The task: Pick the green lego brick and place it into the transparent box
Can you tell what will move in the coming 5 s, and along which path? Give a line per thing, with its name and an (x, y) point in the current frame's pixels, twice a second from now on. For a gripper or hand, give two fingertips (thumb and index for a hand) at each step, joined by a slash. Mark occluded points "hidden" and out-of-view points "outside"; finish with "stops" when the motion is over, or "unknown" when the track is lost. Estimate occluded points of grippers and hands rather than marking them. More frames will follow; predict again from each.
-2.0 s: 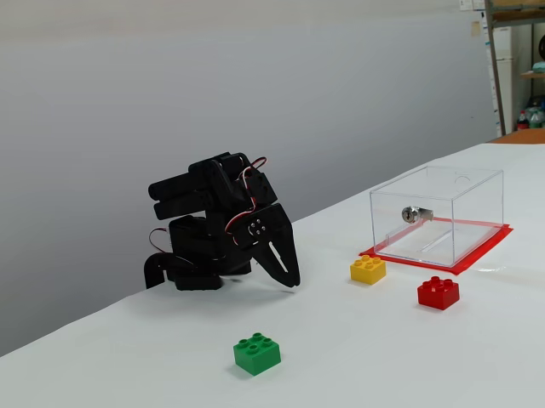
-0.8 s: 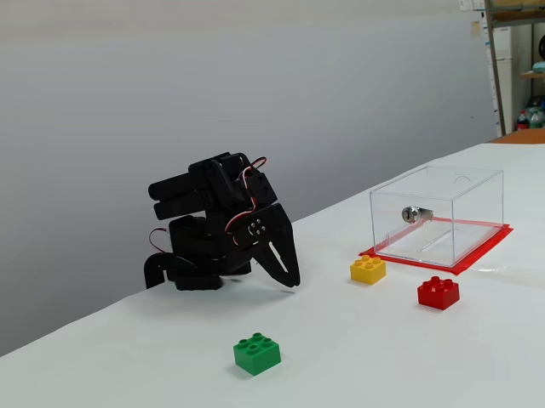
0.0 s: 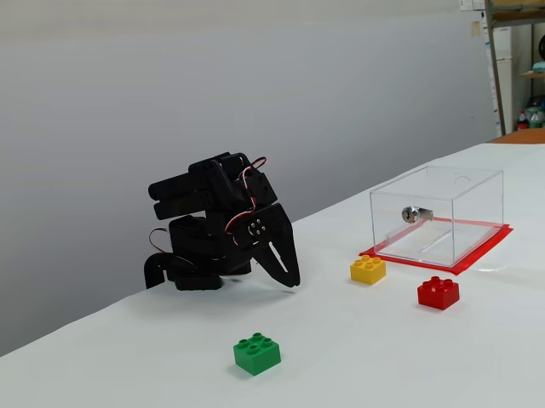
gripper: (296, 284)/(296, 284) (296, 284)/(296, 284) (296, 284)/(295, 284) (297, 278)/(297, 279) (301, 262)/(300, 262) (290, 250)/(289, 250) (261, 270)/(260, 270) (262, 283)/(260, 283) (264, 288)/(248, 292) (271, 313)/(222, 327) (279, 327)/(231, 342)

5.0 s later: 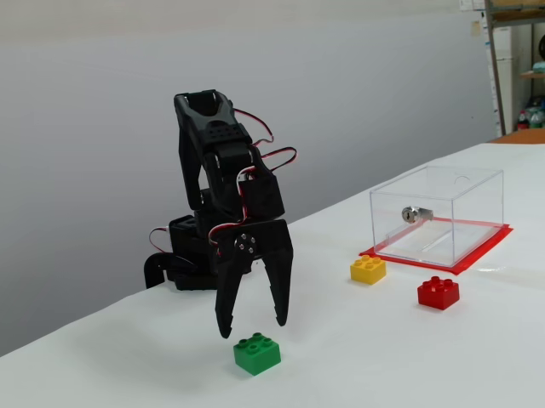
green lego brick: (256, 354) (256, 354) (256, 354) (265, 351) (269, 349) (268, 340) (271, 316) (288, 266) (326, 196) (375, 136) (413, 110)
gripper: (279, 327)/(231, 342) (277, 336)/(231, 353) (282, 346)/(238, 363) (278, 348)/(234, 364) (277, 350)/(251, 359) (273, 342)/(246, 351) (275, 331)/(248, 339) (298, 277)/(271, 284) (335, 214)/(314, 222) (377, 155)/(371, 161) (400, 125)/(406, 129)

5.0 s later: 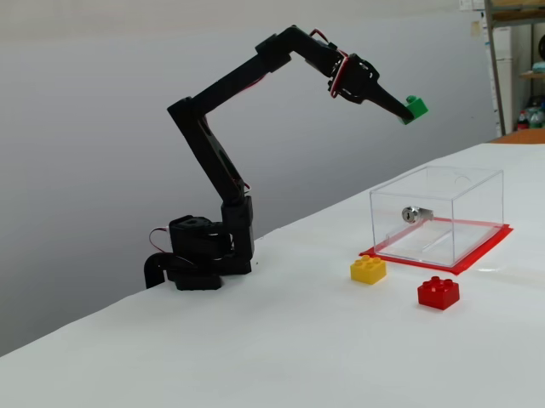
green lego brick: (413, 110) (428, 136) (433, 185) (424, 234) stops
human hand: outside outside outside outside outside outside outside (516, 98)/(514, 106) (528, 97)/(525, 103) (540, 95)/(536, 100) (542, 94)/(537, 99)
gripper: (400, 125)/(406, 129) (408, 145)/(418, 149) (415, 163)/(425, 168) (412, 162)/(423, 166) (419, 147)/(423, 149) (405, 95)/(405, 95) (348, 126)/(347, 126) (309, 176)/(309, 176) (311, 206)/(311, 206) (327, 264)/(327, 264) (305, 284)/(305, 284)

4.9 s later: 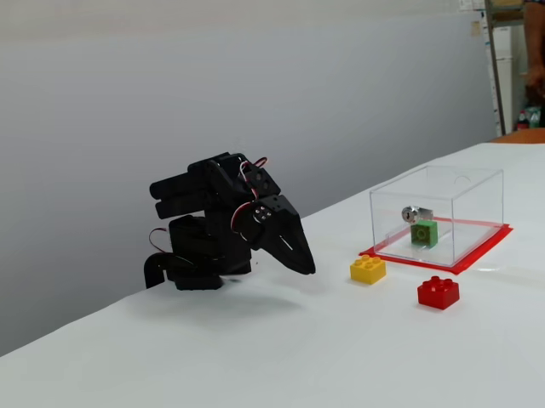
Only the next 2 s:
gripper: (312, 282)/(312, 282) (294, 284)/(294, 284) stops

